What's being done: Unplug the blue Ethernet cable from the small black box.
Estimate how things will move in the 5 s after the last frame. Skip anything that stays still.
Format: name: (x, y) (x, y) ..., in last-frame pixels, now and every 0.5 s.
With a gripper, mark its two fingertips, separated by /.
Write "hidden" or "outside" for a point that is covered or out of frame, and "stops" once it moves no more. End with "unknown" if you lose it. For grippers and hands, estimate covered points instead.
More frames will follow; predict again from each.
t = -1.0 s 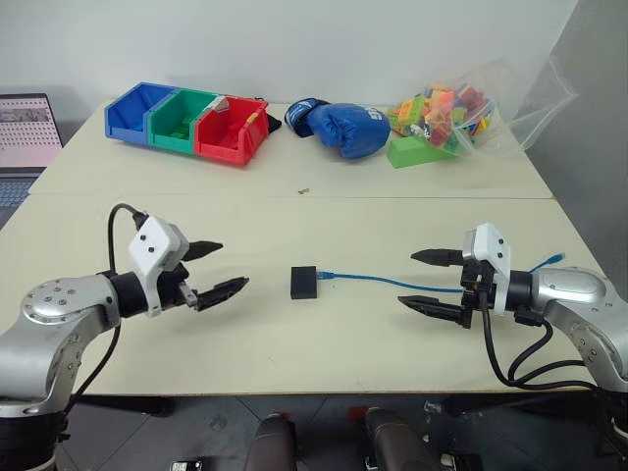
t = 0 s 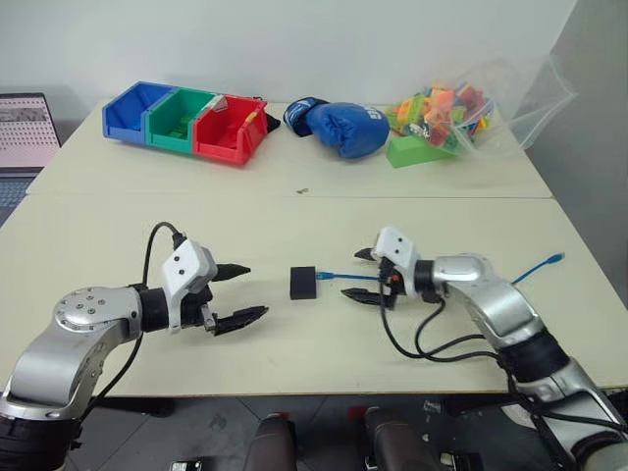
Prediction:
small black box: (303, 283) (303, 282) (303, 274) (305, 257) (291, 250) (296, 257) (303, 264) (310, 272) (311, 276) stops
blue Ethernet cable: (444, 289) (444, 290) (444, 288) (440, 279) (430, 275) (433, 278) (437, 282) (441, 287) (441, 289) (441, 289) (442, 296)
left gripper: (251, 270)/(269, 308) (259, 278)/(273, 319) (261, 272)/(276, 308) (278, 250)/(294, 268) (292, 251)/(298, 256) (297, 257)/(303, 262) (304, 264)/(308, 270) (310, 271)/(314, 279) (310, 274)/(314, 282) stops
right gripper: (353, 254)/(341, 291) (332, 264)/(325, 290) (329, 264)/(326, 271) (330, 240)/(331, 247) (319, 232)/(320, 240) (324, 239)/(323, 252) (331, 248)/(327, 267) (338, 257)/(331, 282) (335, 258)/(330, 278) (335, 258)/(331, 278) (335, 264)/(331, 274)

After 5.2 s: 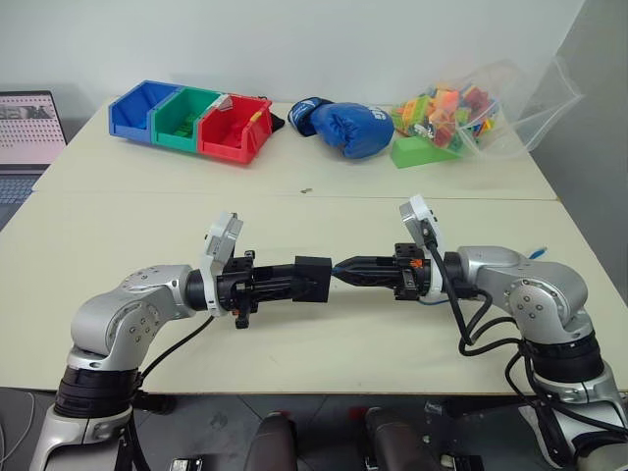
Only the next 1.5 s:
small black box: (312, 280) (293, 268) (266, 237) (237, 202)
blue Ethernet cable: (443, 299) (459, 313) (473, 312) (485, 306)
left gripper: (312, 278)/(317, 285) (295, 266)/(299, 273) (266, 235)/(272, 241) (234, 199)/(243, 205)
right gripper: (335, 266)/(332, 273) (372, 249)/(370, 253) (365, 230)/(356, 247) (346, 212)/(328, 246)

